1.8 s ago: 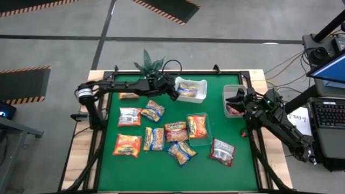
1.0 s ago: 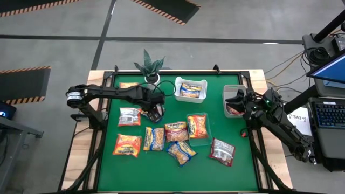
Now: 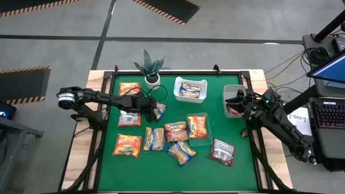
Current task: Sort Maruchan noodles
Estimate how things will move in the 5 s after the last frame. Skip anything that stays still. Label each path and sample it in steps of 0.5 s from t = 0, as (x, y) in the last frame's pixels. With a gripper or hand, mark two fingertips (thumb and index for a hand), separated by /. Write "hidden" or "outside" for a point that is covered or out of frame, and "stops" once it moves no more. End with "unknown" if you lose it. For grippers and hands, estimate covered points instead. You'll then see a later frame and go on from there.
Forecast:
blue and yellow noodle packet: (155, 111) (160, 110) (186, 92) (196, 88) (194, 89) (192, 89) (190, 89) (187, 89) (186, 88) stops
robot's left gripper: (150, 105)/(152, 110) (156, 106)/(156, 106) (179, 91)/(179, 91) (190, 85)/(190, 85) (190, 83)/(190, 83) (182, 85)/(184, 86) (188, 80)/(190, 83) (184, 84)/(186, 86) (190, 90)/(191, 93) (184, 117)/(184, 121) (173, 124)/(173, 127)
robot's right gripper: (225, 104)/(224, 101) (225, 104)/(224, 101) (225, 104)/(224, 101) (225, 104)/(224, 101) (225, 104)/(224, 101) (225, 104)/(224, 101) (225, 104)/(224, 101) (225, 104)/(224, 101) (226, 101)/(225, 99) (226, 96)/(224, 94) (220, 92)/(219, 90)

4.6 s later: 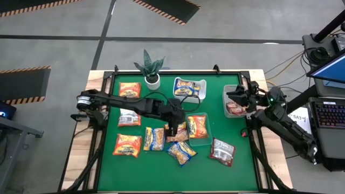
dark red noodle packet: (176, 131) (176, 131) (176, 131) (176, 131) (176, 131) (176, 131) (176, 130) (173, 126) (172, 125) (170, 125) (168, 124)
robot's left gripper: (182, 119)/(181, 122) (172, 126)/(171, 129) (170, 133)/(170, 136) (171, 141)/(171, 143) (174, 137)/(174, 140) (174, 136)/(174, 139) (168, 130)/(168, 132) (168, 129)/(168, 132) (166, 130)/(167, 133) (163, 129)/(164, 131) (163, 128)/(164, 130)
robot's right gripper: (225, 95)/(223, 93) (219, 92)/(217, 90) (206, 98)/(205, 96) (192, 111)/(191, 108) (182, 118)/(182, 115) (180, 122)/(180, 119) (180, 124)/(180, 121) (174, 118)/(175, 111) (177, 118)/(180, 112) (173, 118)/(176, 112) (167, 125)/(169, 119)

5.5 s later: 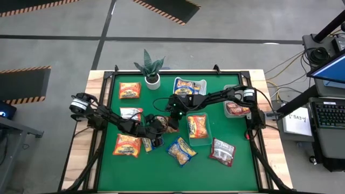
dark red noodle packet: (168, 124) (167, 124) (172, 119) (188, 108) (229, 96) (233, 102) (232, 103) (230, 102) (230, 102) (229, 99) (230, 96)
robot's left gripper: (164, 128)/(165, 130) (164, 127)/(165, 130) (162, 123)/(163, 125) (162, 111)/(163, 114) (163, 105)/(163, 108) (163, 105)/(163, 108) (163, 106)/(163, 109) (163, 107)/(163, 110) (163, 109)/(163, 112) stops
robot's right gripper: (166, 124)/(167, 121) (166, 123)/(167, 122) (170, 118)/(170, 117) (187, 102)/(187, 101) (227, 84)/(228, 83) (233, 90)/(234, 90) (229, 93)/(229, 92) (226, 91)/(226, 91) (224, 90)/(226, 89) (223, 87)/(226, 85) (223, 81)/(226, 79)

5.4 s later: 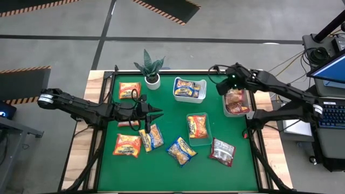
orange noodle packet: (129, 91) (129, 91) (129, 91) (129, 91) (129, 91) (132, 93) (135, 96) (144, 99) (150, 104) (164, 118) (166, 120)
hand on the left: outside outside outside outside outside outside (32, 33)/(29, 36) outside (6, 101)/(2, 106) outside outside
hand on the right: outside outside outside outside outside outside (81, 38)/(86, 45) (74, 58)/(79, 64) (61, 89)/(68, 94) (44, 125)/(53, 131) (31, 164)/(39, 174)
robot's left gripper: (163, 111)/(163, 114) (163, 111)/(163, 114) (156, 107)/(158, 110) (141, 104)/(143, 105) (136, 95)/(139, 96) (132, 96)/(135, 97) (138, 103)/(141, 104) (150, 105)/(151, 107) (144, 101)/(146, 103) (161, 121)/(162, 124) (158, 123)/(158, 126)
robot's right gripper: (223, 82)/(226, 80) (222, 82)/(226, 80) (218, 87)/(221, 85) (209, 92)/(211, 89) (208, 93)/(211, 90) (208, 93)/(211, 90) (208, 93)/(211, 90) (208, 93)/(211, 90) (208, 93)/(211, 91) (207, 97)/(210, 95) (191, 107)/(193, 105)

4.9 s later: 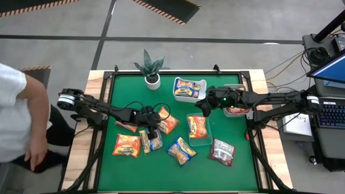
orange noodle packet: (166, 120) (165, 120) (163, 118) (162, 118) (162, 117) (162, 117) (162, 117) (163, 117) (163, 117) (162, 116) (176, 112)
hand on the right: (26, 160)/(33, 170) (46, 172)/(53, 174) (62, 176)/(68, 170) (68, 181)/(73, 168) (70, 182)/(73, 168) (72, 182)/(74, 167) stops
robot's right gripper: (195, 105)/(196, 103) (180, 109)/(182, 106) (174, 114)/(175, 111) (169, 115)/(171, 113) (172, 114)/(173, 113) (168, 118)/(173, 112) (160, 124)/(165, 118) (159, 124)/(163, 119) (161, 122)/(163, 120) (162, 119)/(163, 117) (178, 116)/(178, 112)

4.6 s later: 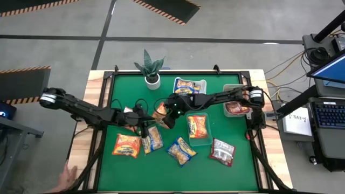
orange noodle packet: (162, 115) (180, 112) (198, 124) (197, 127) (195, 128) stops
robot's left gripper: (155, 120)/(156, 122) (158, 117)/(158, 119) (159, 117)/(160, 120) (164, 118)/(164, 120) (169, 118)/(169, 121) (177, 124)/(178, 126) (179, 125)/(179, 128) (179, 128)/(179, 130) (183, 129)/(183, 132) stops
robot's right gripper: (163, 119)/(164, 116) (184, 117)/(184, 114) (203, 130)/(202, 126) (203, 137)/(201, 133) (203, 139)/(201, 136) (202, 139)/(200, 134) (200, 139)/(199, 134) (197, 121)/(197, 121) (194, 123)/(195, 123) (197, 120)/(197, 120) (192, 132)/(192, 132)

